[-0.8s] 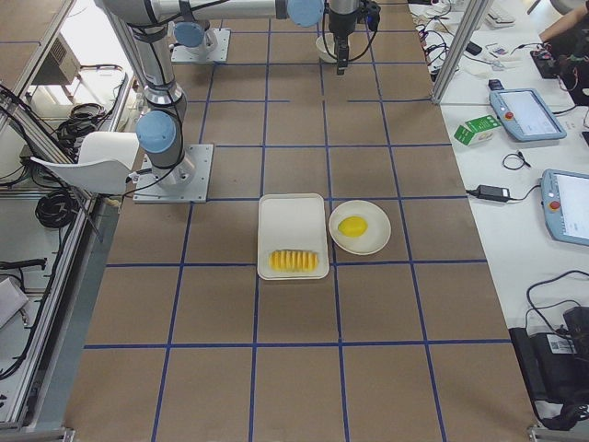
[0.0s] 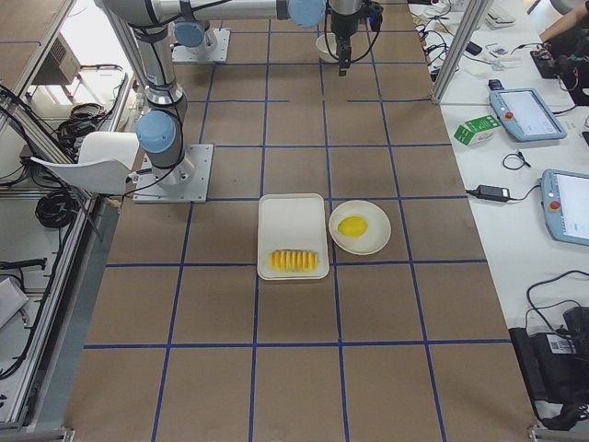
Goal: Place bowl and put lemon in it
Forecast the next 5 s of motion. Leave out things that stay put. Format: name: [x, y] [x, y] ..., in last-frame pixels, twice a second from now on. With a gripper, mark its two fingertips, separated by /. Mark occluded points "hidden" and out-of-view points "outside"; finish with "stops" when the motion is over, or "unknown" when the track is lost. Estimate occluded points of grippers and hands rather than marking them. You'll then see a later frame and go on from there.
white bowl: [332, 48] [332, 48] [332, 48] [332, 48] [332, 48] [335, 47] [338, 47] [340, 48] [335, 63] [329, 78] [325, 91]
yellow lemon: [352, 227] [352, 227] [352, 227] [352, 227] [352, 227] [348, 208] [344, 188] [339, 165] [337, 131] [335, 97] [334, 69]
right gripper: [342, 75]/[342, 67] [351, 123]/[351, 113] [364, 177]/[364, 165] [364, 207]/[364, 195] [362, 232]/[360, 219] [357, 217]/[356, 205] [352, 197]/[351, 185] [346, 174]/[346, 163] [343, 139]/[343, 130] [339, 105]/[339, 96] [336, 75]/[336, 68]
left gripper: outside outside outside outside [334, 41]/[334, 35] [336, 41]/[336, 35] [338, 41]/[338, 36] [339, 43]/[339, 38] [335, 58]/[335, 53] [330, 73]/[330, 67] [327, 86]/[327, 80]

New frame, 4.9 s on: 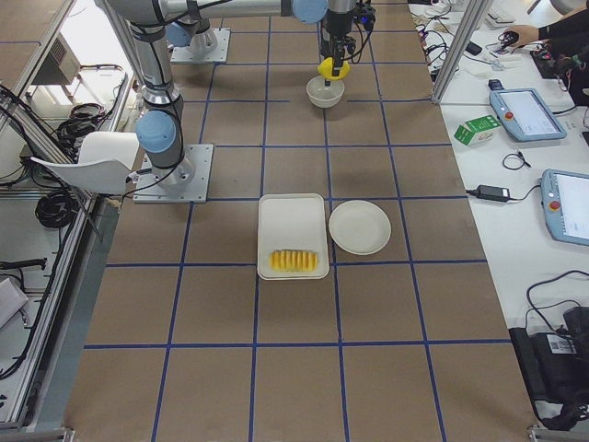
yellow lemon: [333, 68] [337, 72] [340, 75] [339, 82] [332, 87] [325, 92] stops
right gripper: [336, 75]/[336, 67] [339, 78]/[339, 70] [343, 82]/[343, 73] [341, 88]/[341, 80] [333, 93]/[333, 85] [326, 97]/[326, 89] [330, 86]/[330, 78] [328, 77]/[328, 69] [320, 73]/[320, 65] stops

